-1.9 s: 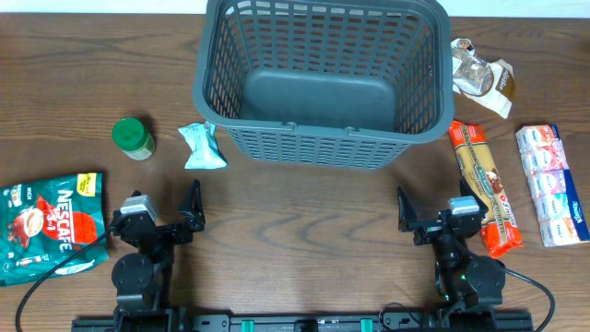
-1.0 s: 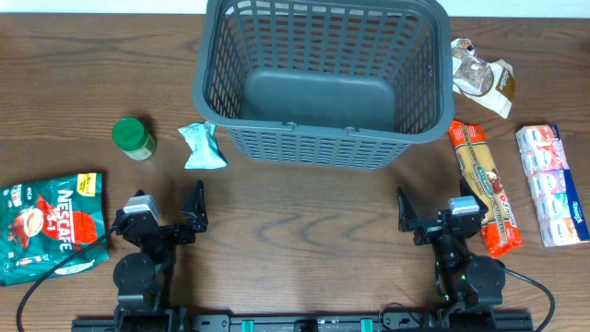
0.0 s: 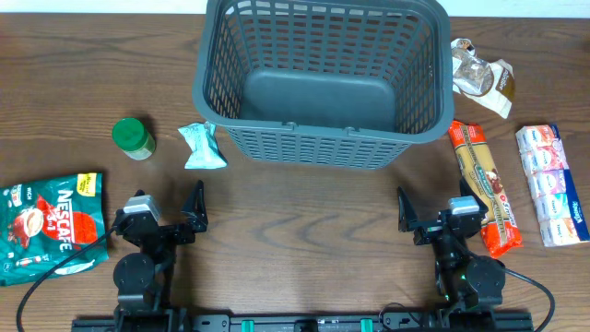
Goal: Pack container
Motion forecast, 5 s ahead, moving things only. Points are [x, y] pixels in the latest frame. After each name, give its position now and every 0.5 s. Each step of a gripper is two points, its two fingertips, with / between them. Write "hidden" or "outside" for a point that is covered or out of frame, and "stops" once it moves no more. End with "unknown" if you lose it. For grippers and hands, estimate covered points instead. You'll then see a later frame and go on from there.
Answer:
grey plastic basket: [323, 81] [323, 81] [323, 81] [323, 80] [327, 76] [330, 71] stops
Kleenex tissue multipack: [552, 185] [552, 185] [552, 185] [552, 185] [552, 185] [552, 185] [552, 185] [552, 185] [548, 181] [550, 168] hidden
robot's right gripper: [407, 188]/[457, 181] [406, 188]/[457, 181] [410, 184]/[450, 185] [395, 176]/[433, 179] [441, 122]/[491, 132] [502, 109]/[557, 127] [546, 142]/outside [543, 158]/[588, 179] [538, 173]/[557, 180] [570, 136]/[578, 140] outside

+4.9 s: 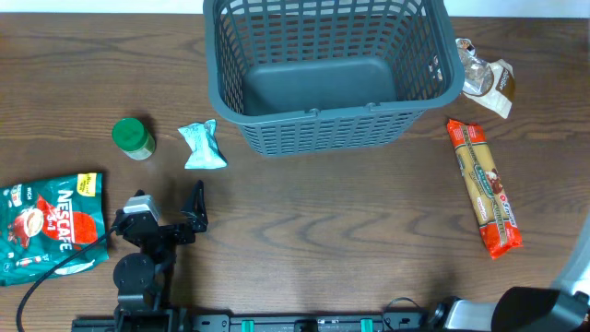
Kleenex tissue multipack: hidden hidden [294, 7] [299, 35] [304, 63] [308, 86] stops
orange spaghetti packet: [485, 188] hidden hidden hidden hidden [485, 188] [485, 188] [485, 188] [485, 183] [496, 164] [541, 94]
robot's right gripper: outside outside [320, 7]/outside [344, 15]/outside [482, 55]/[551, 44] [517, 105]/[571, 118] [477, 149]/[523, 158] [456, 172]/[495, 178] [483, 174]/[486, 174] [488, 171]/[490, 171] [571, 66]/[573, 66]

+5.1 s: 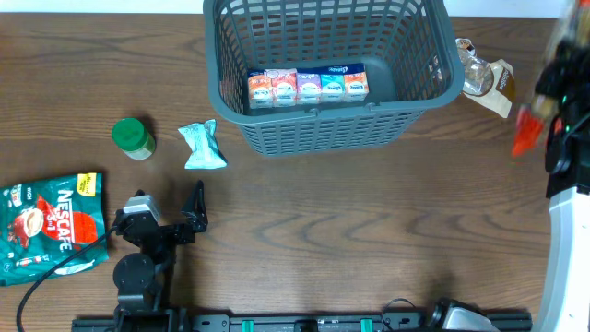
orange spaghetti packet: [553, 74] [441, 14] [364, 66] [320, 108] [323, 125] stops
cream and brown pouch: [481, 78] [481, 78] [481, 78] [481, 78] [481, 78] [481, 78] [481, 78] [476, 70] [473, 68] [486, 42] [505, 13]
robot's right gripper: [582, 34]/[584, 34] outside [333, 17]/[345, 1] [401, 14]/outside [507, 23]/[569, 24] [496, 41]/[546, 42] [476, 69]/[518, 72] [475, 83]/[499, 86] [485, 87]/[485, 87] [501, 72]/[501, 72] [557, 22]/[557, 22]

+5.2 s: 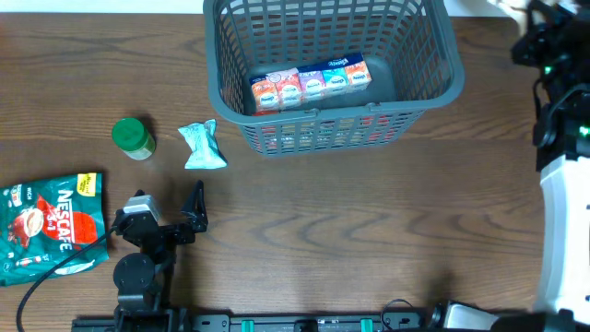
cream and brown pouch: [513, 2] [401, 30] [329, 66] [298, 73] stops
robot's right gripper: outside [437, 33]/[437, 33] [418, 46]/[465, 9] [490, 75]/[547, 68] [485, 130]/[543, 122] [486, 136]/[547, 116] [410, 161]/[454, 124] [393, 169]/[437, 129] [434, 207]/[493, 168] stops

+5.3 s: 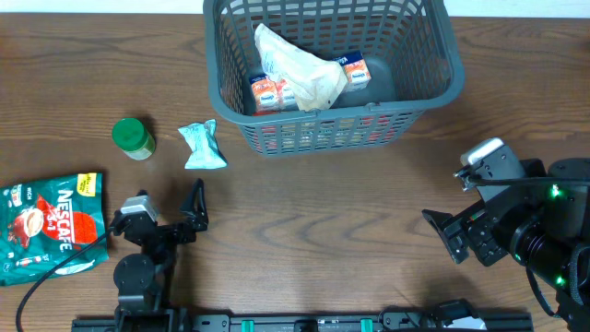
green-lidded jar: [134, 138] [134, 138] hidden [134, 138] hidden hidden hidden hidden hidden hidden [103, 77]
robot's left gripper: [149, 185]/[196, 184] [137, 177]/[190, 175] [140, 144]/[190, 139] [105, 148]/[154, 133] [99, 149]/[145, 131] [110, 145]/[152, 128] [117, 149]/[157, 133] [114, 148]/[146, 134] [119, 145]/[141, 136] [120, 145]/[140, 136] [108, 124]/[130, 115]

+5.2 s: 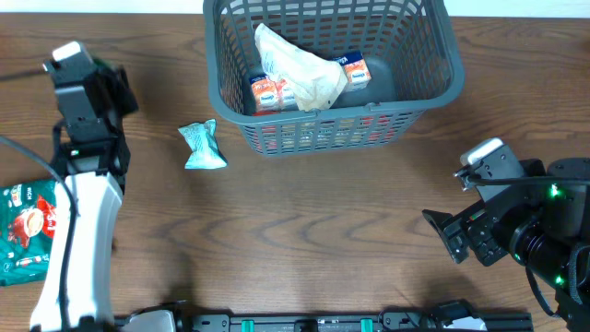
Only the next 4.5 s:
green-lidded jar: [103, 77] hidden hidden hidden hidden [257, 97] stops
robot's left gripper: [88, 78]/[114, 70] [179, 12]/[211, 19] [232, 41]/[280, 65] [111, 79]/[182, 83] [41, 160]/[94, 124] [54, 161]/[98, 135] [70, 170]/[107, 145] [50, 185]/[84, 154] [57, 193]/[90, 163] [65, 196]/[91, 172]

